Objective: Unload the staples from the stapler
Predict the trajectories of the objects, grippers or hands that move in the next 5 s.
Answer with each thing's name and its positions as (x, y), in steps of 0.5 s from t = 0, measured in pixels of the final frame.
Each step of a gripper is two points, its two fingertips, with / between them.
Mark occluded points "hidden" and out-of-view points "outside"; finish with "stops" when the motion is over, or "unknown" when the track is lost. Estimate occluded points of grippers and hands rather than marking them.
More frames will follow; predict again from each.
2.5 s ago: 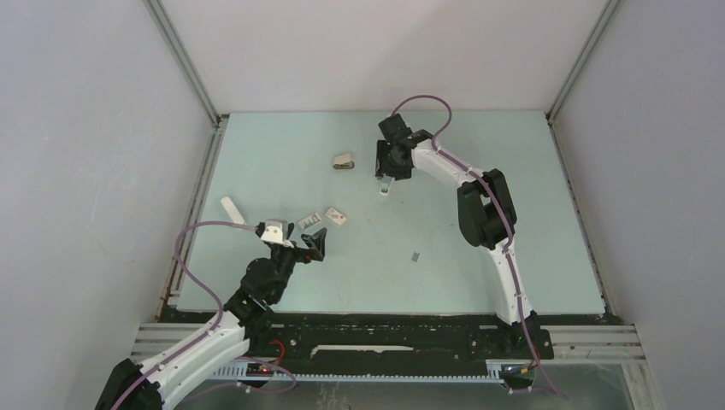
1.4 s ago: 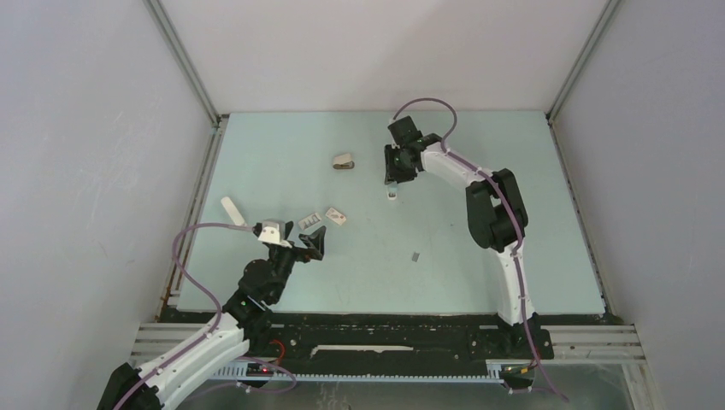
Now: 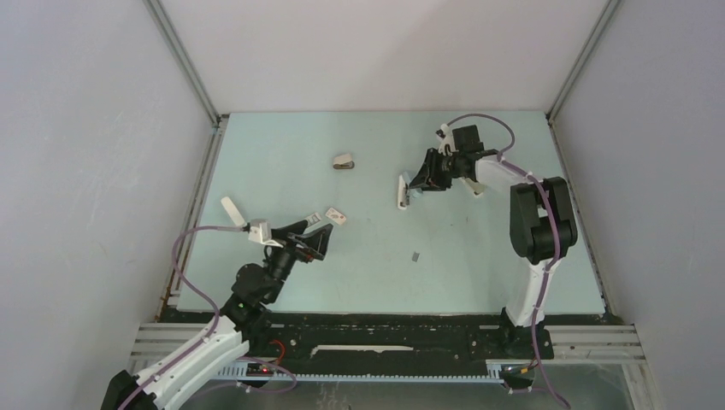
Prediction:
light blue and white stapler: (407, 190) (399, 187) (397, 186) (396, 187) (394, 181) (394, 177) (404, 184) (407, 196) (404, 210) (401, 224) (401, 226)
robot's left gripper: (307, 220)/(330, 224) (325, 223)/(343, 227) (339, 228)/(354, 231) (351, 225)/(363, 227) (365, 213)/(375, 212) (362, 201)/(370, 197) (354, 203)/(363, 200) (334, 205)/(347, 217) (337, 218)/(352, 239) (348, 224)/(362, 249) (368, 220)/(377, 246)
robot's right gripper: (411, 186)/(417, 188) (411, 187)/(416, 189) (409, 185)/(414, 188) (409, 186)/(413, 189) (409, 182)/(412, 185) (409, 180)/(413, 182) (420, 188)/(425, 189) (419, 202)/(424, 201) (413, 220)/(416, 216) (419, 224)/(421, 219) (419, 225)/(420, 220)

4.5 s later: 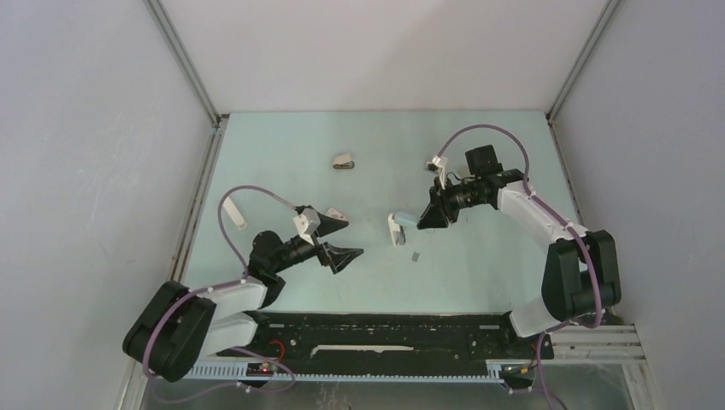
light blue and white stapler: (401, 225) (401, 227) (400, 224) (398, 222) (397, 218) (396, 214) (390, 216) (391, 216) (391, 216) (395, 214) (402, 208)
robot's left gripper: (349, 224)/(363, 249) (368, 220)/(378, 246) (382, 222)/(385, 248) (390, 237)/(390, 242) (392, 225)/(392, 230) (391, 214)/(393, 219) (375, 219)/(378, 224) (376, 217)/(379, 223) (382, 219)/(384, 226) (381, 219)/(384, 226) (384, 211)/(386, 219)
robot's right gripper: (419, 224)/(421, 219) (418, 226)/(420, 220) (414, 227)/(415, 220) (413, 229)/(414, 222) (413, 226)/(414, 219) (412, 216)/(414, 210) (420, 209)/(420, 209) (416, 228)/(416, 203) (403, 233)/(399, 209) (406, 224)/(405, 217) (415, 218)/(415, 209)

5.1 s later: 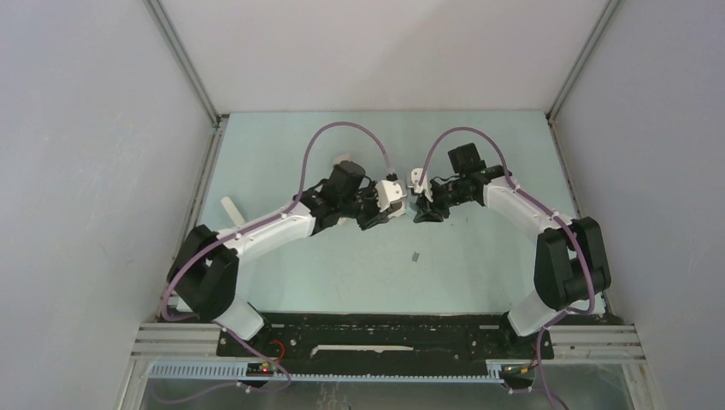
light blue and white stapler: (403, 207) (407, 211) (422, 208) (448, 189) (455, 187) stops
robot's left gripper: (384, 211)/(387, 219) (390, 212)/(397, 225) (360, 200)/(380, 225) (316, 214)/(344, 228) (313, 211)/(342, 225) (312, 211)/(341, 225) (311, 211)/(340, 224) (307, 211)/(337, 222) (287, 210)/(317, 213) (283, 210)/(307, 203) (294, 176)/(310, 154)
robot's right gripper: (416, 218)/(415, 209) (414, 222)/(414, 214) (423, 217)/(424, 210) (455, 191)/(460, 186) (459, 188)/(466, 185) (457, 190)/(469, 183) (457, 185)/(471, 175) (446, 187)/(458, 175) (433, 210)/(439, 189) stops

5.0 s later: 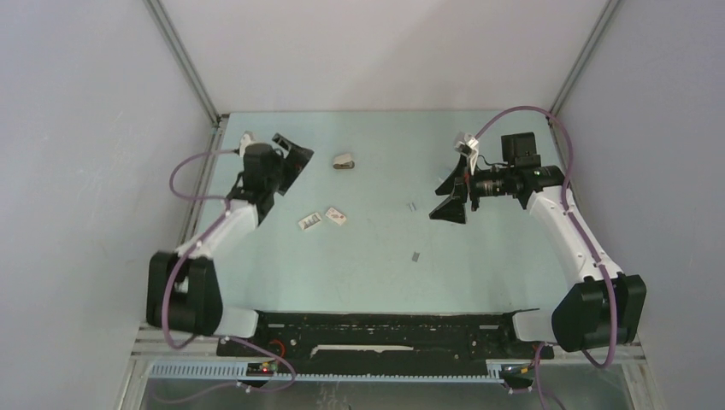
beige and brown stapler: (343, 161) (343, 161) (343, 161) (343, 161) (343, 161) (343, 161) (342, 164) (340, 170) (354, 188) (370, 207) (379, 216)
robot's left gripper: (294, 175)/(310, 153) (316, 145)/(334, 133) (318, 131)/(339, 140) (326, 132)/(339, 151) (333, 142)/(338, 160) (343, 154)/(344, 170) (340, 158)/(341, 163) (338, 164)/(338, 168) (346, 179)/(346, 184) (373, 209)/(372, 213) (378, 214)/(379, 226)

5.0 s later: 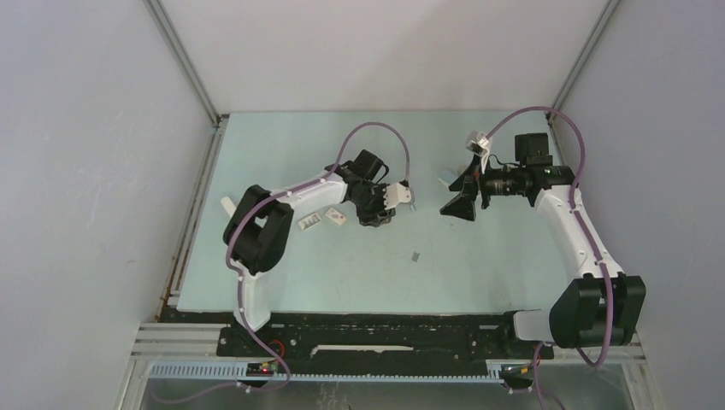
beige and brown stapler: (379, 216) (379, 216) (379, 216) (379, 216) (379, 216) (379, 217) (382, 217) (395, 213) stops
robot's left gripper: (378, 214)/(379, 226) (366, 205)/(375, 224) (315, 217)/(342, 233) (303, 220)/(332, 230) (296, 218)/(327, 226) (296, 218)/(327, 226) (295, 217)/(326, 225) (304, 211)/(331, 226) (369, 209)/(383, 227) (387, 212)/(393, 228) (393, 214)/(398, 227)
robot's right gripper: (442, 209)/(450, 188) (440, 219)/(448, 196) (418, 237)/(415, 204) (390, 223)/(382, 197) (387, 223)/(383, 201) (382, 223)/(379, 210) (384, 219)/(383, 215) (403, 215)/(403, 212) (404, 212)/(404, 209) stops

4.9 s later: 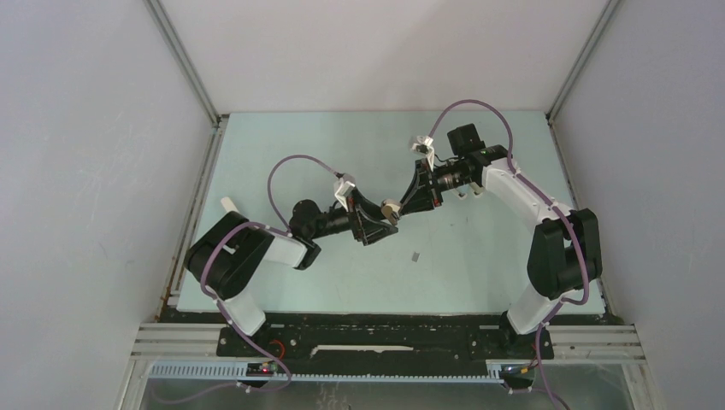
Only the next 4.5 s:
small grey staple strip: hidden hidden (379, 254) (363, 285) (362, 291) stops
robot's left gripper: (393, 214)/(398, 228) (395, 213)/(398, 224) (386, 212)/(387, 216) (379, 221)/(381, 225) (380, 222)/(382, 226) (379, 215)/(388, 229) (358, 213)/(365, 220) (379, 233)/(380, 234) (386, 229)/(387, 230) (378, 221)/(382, 224)
robot's right gripper: (399, 209)/(399, 207) (400, 209)/(399, 206) (410, 209)/(409, 206) (409, 222)/(409, 219) (408, 221)/(408, 218) (411, 214)/(411, 212) (412, 213)/(412, 210) (408, 215)/(408, 213) stops

